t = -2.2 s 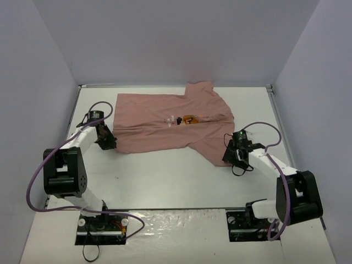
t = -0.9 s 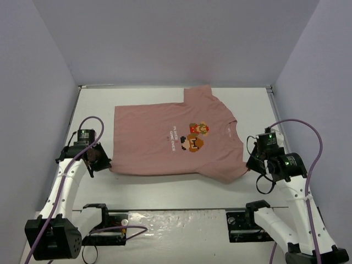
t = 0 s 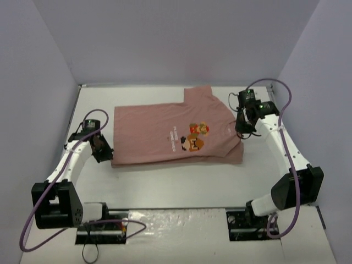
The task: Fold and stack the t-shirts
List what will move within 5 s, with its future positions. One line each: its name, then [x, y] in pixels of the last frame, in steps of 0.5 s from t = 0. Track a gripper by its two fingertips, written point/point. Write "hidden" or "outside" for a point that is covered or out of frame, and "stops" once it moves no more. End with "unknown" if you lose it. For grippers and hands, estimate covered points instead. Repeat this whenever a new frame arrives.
robot's left gripper: [110, 159]/[111, 158] [111, 152]/[112, 151] [111, 147]/[114, 145] [109, 133]/[117, 129] [111, 158]/[120, 155] [110, 157]/[119, 154] [110, 156]/[119, 154] [110, 156]/[119, 154] [110, 155]/[119, 152] [120, 151]/[128, 148] [122, 154]/[130, 150]
robot's right gripper: [240, 133]/[242, 133] [230, 128]/[232, 128] [223, 124]/[226, 124] [218, 119]/[227, 119] [216, 148]/[224, 151] [212, 145]/[219, 148] [212, 150]/[217, 153] [210, 140]/[211, 141] [202, 117]/[210, 119] [222, 121]/[232, 125] [227, 131]/[238, 135]

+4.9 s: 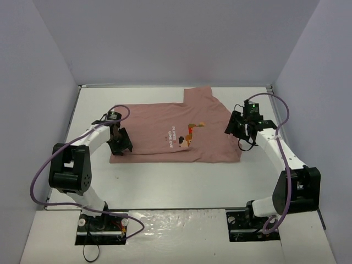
robot's left gripper: [122, 154]/[130, 150] [123, 151]/[131, 147] [122, 127]/[130, 122] [106, 153]/[115, 148] [112, 155]/[114, 154] [110, 161]/[114, 159] [110, 148]/[122, 143] [121, 159]/[128, 155] [118, 153]/[126, 149] [118, 154]/[127, 149] [118, 158]/[127, 154]
robot's right gripper: [226, 132]/[236, 136] [228, 132]/[238, 135] [228, 135]/[238, 139] [232, 149]/[243, 154] [237, 157]/[240, 159] [242, 159]/[246, 162] [225, 132]/[233, 135] [223, 149]/[230, 152] [217, 140]/[225, 142] [185, 150]/[193, 150] [184, 151]/[191, 152]

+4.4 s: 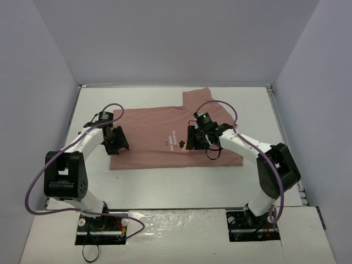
pink printed t-shirt: [177, 134] [177, 135] [177, 135] [177, 135] [177, 143] [178, 150] [178, 155] stops
robot's left gripper: [118, 153]/[127, 149] [118, 158]/[127, 154] [117, 157]/[126, 153] [117, 157]/[126, 153] [111, 154]/[122, 149] [118, 139]/[127, 135] [110, 143]/[119, 138] [110, 127]/[120, 126] [112, 129]/[120, 128] [117, 129]/[119, 129] [117, 129]/[119, 129]
robot's right gripper: [187, 148]/[195, 148] [184, 152]/[191, 153] [195, 132]/[204, 132] [212, 148]/[221, 149] [213, 143]/[224, 144] [214, 134]/[223, 134] [218, 138]/[227, 138] [215, 106]/[224, 107] [214, 119]/[223, 120] [211, 113]/[220, 114] [212, 112]/[219, 112]

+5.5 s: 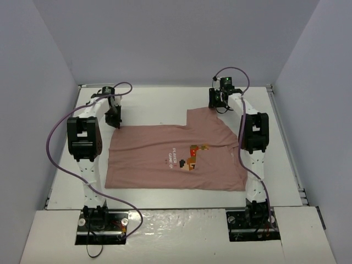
pink printed t-shirt: [178, 154] [176, 149] [175, 143] [175, 141] [174, 147] [174, 146] [174, 149] [174, 151] [173, 151] [173, 152] [178, 149]
robot's left gripper: [117, 128]/[119, 128] [118, 125]/[120, 125] [115, 113]/[117, 113] [111, 118]/[113, 117] [106, 128]/[108, 128] [106, 126]/[108, 125] [107, 128]/[109, 128] [106, 138]/[108, 137] [97, 134]/[108, 129] [112, 133]/[122, 129] [113, 138]/[123, 134]
robot's right gripper: [209, 108]/[215, 107] [210, 105]/[211, 105] [214, 89]/[216, 89] [219, 94]/[221, 94] [221, 114]/[223, 113] [226, 108]/[228, 108] [228, 118]/[230, 118] [227, 134]/[229, 134] [224, 134]/[232, 134] [216, 128]/[222, 129] [229, 130]/[233, 131]

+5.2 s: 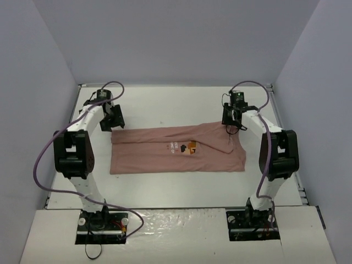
robot's left gripper: [112, 131]/[123, 128] [115, 135]/[126, 133] [111, 142]/[123, 140] [111, 145]/[123, 142] [111, 145]/[123, 142] [111, 146]/[123, 144] [114, 138]/[126, 136] [120, 137]/[130, 135] [119, 137]/[128, 135] [118, 135]/[128, 132] [119, 138]/[130, 135]
robot's right gripper: [223, 124]/[228, 124] [210, 128]/[216, 128] [208, 135]/[213, 135] [206, 131]/[211, 130] [207, 133]/[209, 133] [206, 149]/[207, 149] [206, 142]/[215, 142] [223, 126]/[232, 129] [229, 127]/[230, 127] [229, 119]/[234, 120] [222, 129]/[228, 131]

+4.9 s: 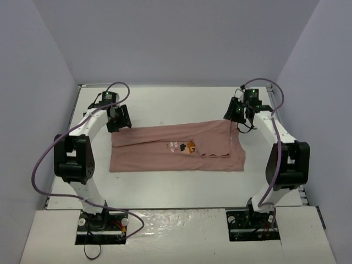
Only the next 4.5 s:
pink printed t-shirt: [179, 147] [178, 146] [176, 147] [176, 147] [175, 144] [167, 138] [167, 137] [167, 138] [173, 140] [179, 144]
robot's left gripper: [119, 131]/[130, 128] [117, 145]/[128, 142] [114, 141]/[126, 138] [115, 130]/[129, 129] [114, 139]/[127, 137] [124, 172]/[138, 168] [124, 142]/[139, 140] [124, 157]/[138, 156] [134, 164]/[148, 162] [150, 162]/[164, 160]
robot's right gripper: [225, 118]/[231, 120] [224, 149]/[229, 152] [236, 140]/[243, 142] [217, 145]/[226, 149] [214, 138]/[222, 141] [196, 103]/[203, 104] [194, 117]/[204, 117] [175, 155]/[184, 154] [190, 159]/[199, 158] [202, 146]/[211, 146]

